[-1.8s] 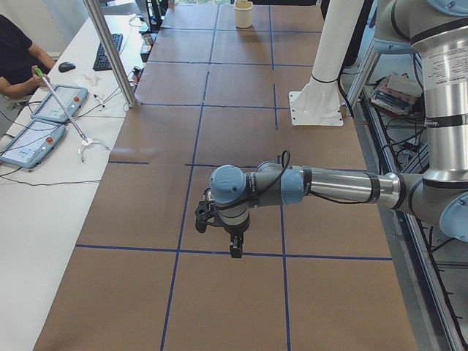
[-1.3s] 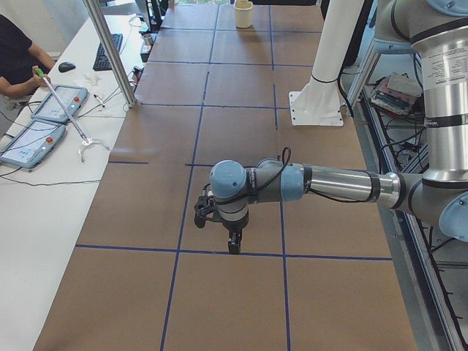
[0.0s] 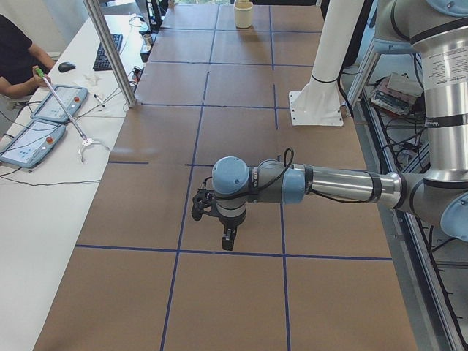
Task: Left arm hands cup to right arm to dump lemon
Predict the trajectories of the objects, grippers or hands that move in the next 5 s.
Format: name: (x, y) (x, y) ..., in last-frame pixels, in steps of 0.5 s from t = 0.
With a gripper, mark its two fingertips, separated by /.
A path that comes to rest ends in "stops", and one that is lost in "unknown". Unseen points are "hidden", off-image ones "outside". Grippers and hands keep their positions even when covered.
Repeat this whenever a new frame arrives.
white mug: hidden (223, 201) (223, 201) (223, 201) (222, 199) (215, 171) (207, 142) (209, 112) (211, 85) (211, 83) (212, 81)
robot's left gripper: (230, 245)/(235, 219) (225, 236)/(229, 211) (222, 211)/(223, 190) (222, 211)/(223, 191) (226, 213)/(227, 197) (224, 197)/(224, 196) (211, 151)/(211, 150) (216, 104)/(216, 104) (217, 86)/(217, 85) (215, 83)/(215, 83) (216, 80)/(216, 80)
robot's right gripper: (252, 4)/outside (251, 4)/outside (251, 4)/outside (251, 4)/outside (251, 5)/(248, 0) (250, 5)/(247, 0) (244, 6)/(238, 4) (226, 19)/(220, 15) (220, 49)/(215, 43) (235, 72)/(229, 64) (236, 80)/(230, 70)

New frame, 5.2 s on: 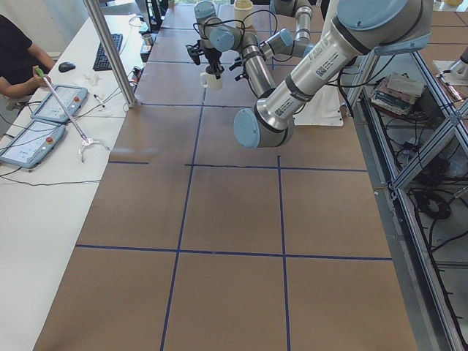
white mug: (212, 80) (217, 79) (222, 78) (225, 77) (228, 75) (229, 75) (230, 75) hidden hidden hidden (238, 7)
robot's left gripper: (219, 79)/(218, 79) (226, 78)/(225, 77) (229, 77)/(229, 77) (233, 75)/(233, 75) (235, 74)/(235, 73) (236, 73)/(236, 73) (238, 73)/(236, 70) (242, 72)/(233, 60) (239, 73)/(231, 61) (237, 77)/(228, 65) (235, 78)/(226, 66)
robot's right gripper: (235, 81)/(230, 71) (235, 81)/(229, 71) (234, 82)/(229, 72) (234, 82)/(228, 72) (234, 82)/(228, 72) (233, 81)/(228, 72) (233, 82)/(228, 72) (235, 81)/(230, 72) (238, 54)/(233, 48) (236, 26)/(234, 24) (234, 17)/(233, 16)

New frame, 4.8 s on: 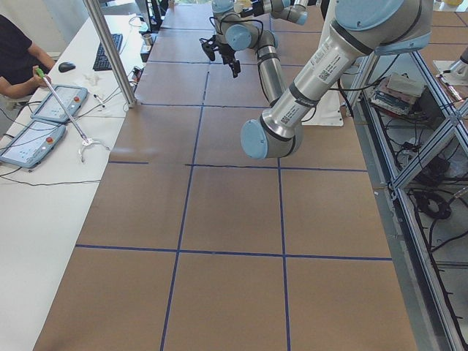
robot's right gripper: (233, 19)/(232, 17) (236, 13)/(235, 14) (237, 5)/(237, 10) outside/(242, 5) outside/(241, 2) outside outside outside outside outside/(234, 4) (224, 1)/(225, 11)

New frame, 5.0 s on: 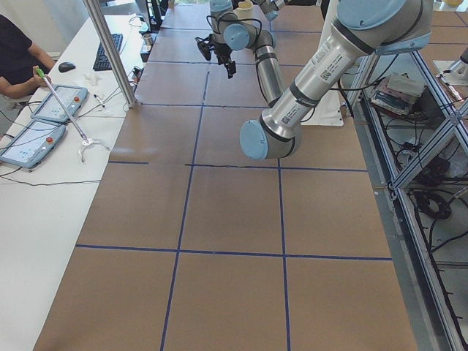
white mug: (244, 4) (238, 10) (229, 30) (220, 52) (215, 67) (216, 70) stops
robot's left gripper: (230, 79)/(221, 66) (227, 79)/(218, 66) (225, 77)/(217, 64) (220, 67)/(213, 54) (217, 63)/(210, 51) (218, 67)/(211, 57) (225, 71)/(218, 61) (226, 71)/(221, 64) (225, 71)/(222, 67) stops
robot's right gripper: (223, 2)/(224, 11) (209, 12)/(209, 18) (205, 40)/(204, 39) (211, 68)/(210, 62) (217, 77)/(215, 69) (219, 79)/(217, 70) (219, 79)/(217, 70) (219, 78)/(217, 69) (219, 78)/(217, 69) (219, 78)/(217, 69) (222, 81)/(221, 69)

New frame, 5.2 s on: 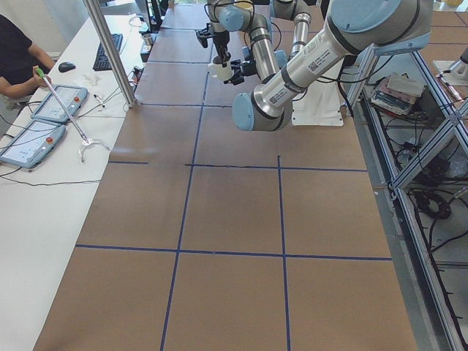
white mug: (221, 69) (222, 80) (224, 91) (224, 114) (222, 151) (221, 187) (213, 196) (215, 201) (218, 204) stops
robot's left gripper: (225, 68)/(225, 67) (223, 60)/(223, 60) (226, 77)/(225, 77) (223, 119)/(223, 118) (221, 164)/(221, 163) (222, 190)/(222, 189) (215, 198)/(215, 197) (219, 203)/(218, 201) (221, 204)/(218, 191) (217, 209)/(218, 188) (215, 229)/(221, 205)
robot's right gripper: (224, 83)/(222, 71) (230, 88)/(228, 77) (226, 81)/(223, 71) (216, 66)/(212, 58) (210, 45)/(207, 39) (212, 36)/(209, 31) (212, 36)/(209, 31) (212, 36)/(209, 31) (212, 34)/(210, 29) (217, 17)/(216, 13) (237, 12)/(235, 7)

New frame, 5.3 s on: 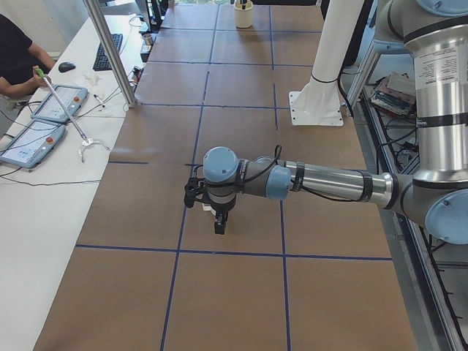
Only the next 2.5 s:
robot's left gripper: (222, 229)/(226, 204) (225, 235)/(229, 209) (226, 253)/(231, 226) (225, 260)/(229, 232) (223, 254)/(225, 226) (224, 238)/(227, 213)

